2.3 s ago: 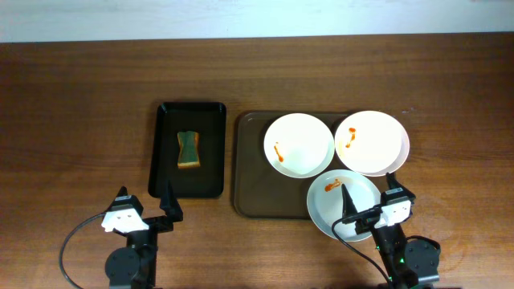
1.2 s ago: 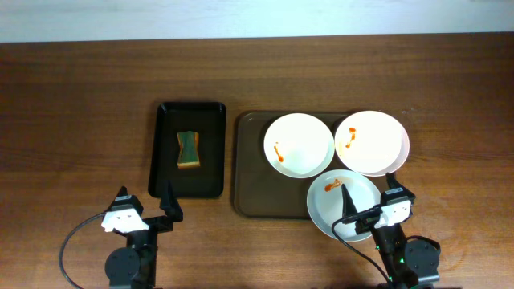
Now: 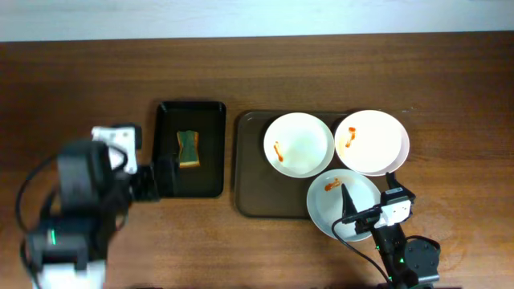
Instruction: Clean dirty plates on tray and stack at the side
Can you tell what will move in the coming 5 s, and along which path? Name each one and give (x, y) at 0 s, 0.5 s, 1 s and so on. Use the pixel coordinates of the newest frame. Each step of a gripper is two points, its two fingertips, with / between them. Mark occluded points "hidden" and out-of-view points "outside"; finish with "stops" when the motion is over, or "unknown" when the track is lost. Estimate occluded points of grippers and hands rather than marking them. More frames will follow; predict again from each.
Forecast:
robot's left gripper: (129, 162)/(174, 158) (189, 148)/(200, 147) (219, 161)/(255, 168) (209, 148)/(248, 150) (212, 148)/(250, 149) (213, 147)/(250, 148) (227, 142)/(250, 142) (215, 144)/(240, 144) (176, 144)/(205, 138) stops
robot's right gripper: (345, 186)/(385, 175) (345, 186)/(385, 175) (345, 186)/(385, 175) (345, 186)/(385, 175) (345, 186)/(385, 175) (345, 186)/(385, 175) (345, 186)/(385, 175) (345, 185)/(386, 173) (348, 145)/(391, 136) (325, 124)/(338, 122) (326, 135)/(333, 133)

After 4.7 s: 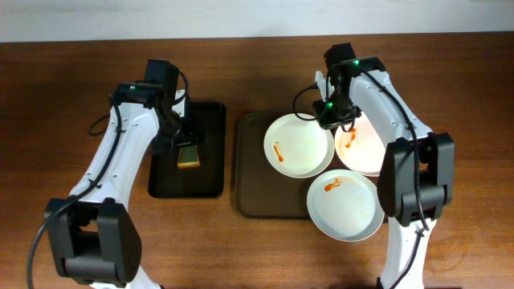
white plate: (299, 145) (296, 146) (294, 148) (292, 147) stops
robot's right gripper: (323, 126)/(330, 125) (325, 138)/(328, 137) (327, 150)/(330, 150) (324, 154)/(324, 154) (320, 148)/(321, 148) (319, 144)/(322, 144) stops

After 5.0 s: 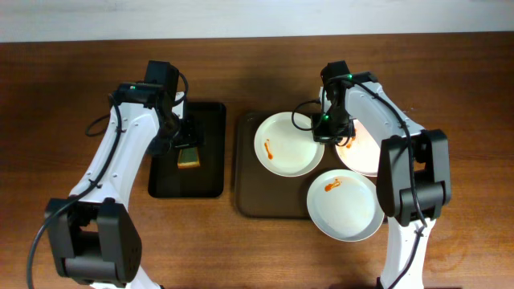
green and yellow sponge: (188, 149) (188, 149) (188, 149) (188, 149) (189, 155) (188, 161) (186, 151) (196, 137) (242, 120) (265, 125) (269, 131)
robot's left gripper: (171, 149)/(203, 143) (172, 156)/(200, 152) (181, 162)/(197, 160) (183, 144)/(195, 142) (187, 146)/(187, 146) (173, 156)/(208, 152) (187, 156)/(187, 156) (187, 132)/(187, 132) (255, 104)/(255, 104) (270, 117)/(270, 117) (278, 126)/(278, 126)

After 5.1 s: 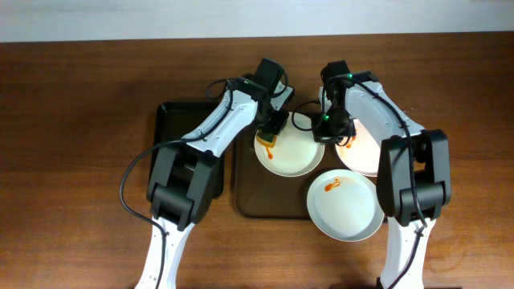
green and yellow sponge: (270, 132) (273, 141) (274, 149) (272, 148) (275, 149) (218, 126) (192, 132) (190, 137) stops
white plate: (289, 144) (289, 144) (289, 144) (289, 145) (288, 146) (288, 146) (288, 146) (288, 146) (285, 144) (288, 140) (297, 134)
robot's left gripper: (278, 127)/(278, 127) (282, 142)/(282, 142) (275, 146)/(283, 151) (267, 149)/(268, 149) (283, 161)/(284, 162) (229, 111)/(229, 111) (187, 129)/(193, 129) (168, 132)/(203, 131) (145, 107)/(184, 102) stops
robot's right gripper: (323, 143)/(323, 143) (323, 143)/(323, 143) (323, 143)/(323, 143) (322, 143)/(322, 143) (321, 144)/(321, 144) (320, 144)/(323, 144) (315, 144)/(329, 143) (314, 142)/(329, 142) (319, 140)/(319, 140) (317, 142)/(317, 142) (332, 114)/(332, 114)

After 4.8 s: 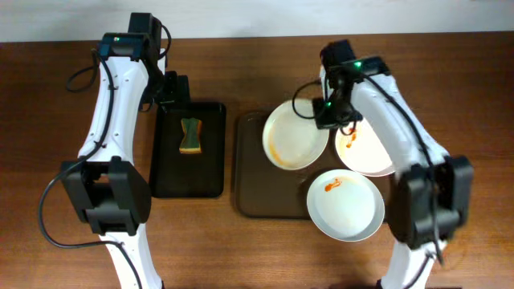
white plate: (296, 134) (300, 133) (297, 127) (312, 117) (394, 104) (456, 136) (459, 155) (455, 158) stops
robot's right gripper: (326, 126)/(327, 126) (327, 115)/(327, 115) (323, 106)/(324, 106) (321, 111)/(321, 111) (457, 116)/(457, 116) (509, 157)/(509, 158) (483, 171)/(493, 185) (444, 139)/(456, 148) (377, 196)/(401, 210) (381, 220)/(388, 225) (373, 226)/(381, 232)

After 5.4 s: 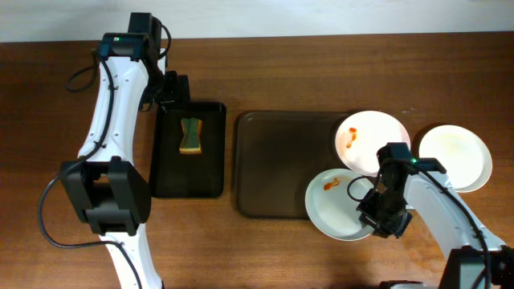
pale blue plate: (344, 204) (338, 207) (328, 207) (306, 185) (293, 164) stops
robot's left gripper: (145, 106)/(184, 101) (145, 106)/(184, 101) (145, 106)/(184, 101) (145, 106)/(184, 101) (145, 106)/(184, 101) (145, 106)/(184, 101) (145, 106)/(184, 101) (145, 106)/(184, 101) (145, 106)/(184, 101) (145, 92)/(184, 87) (167, 122)/(204, 116)
robot's right gripper: (365, 227)/(372, 232) (366, 235)/(371, 238) (364, 223)/(365, 223) (335, 173)/(335, 173) (327, 159)/(329, 159) (325, 148)/(349, 146) (327, 158)/(337, 157) (326, 163)/(333, 163) (326, 164)/(327, 164) stops

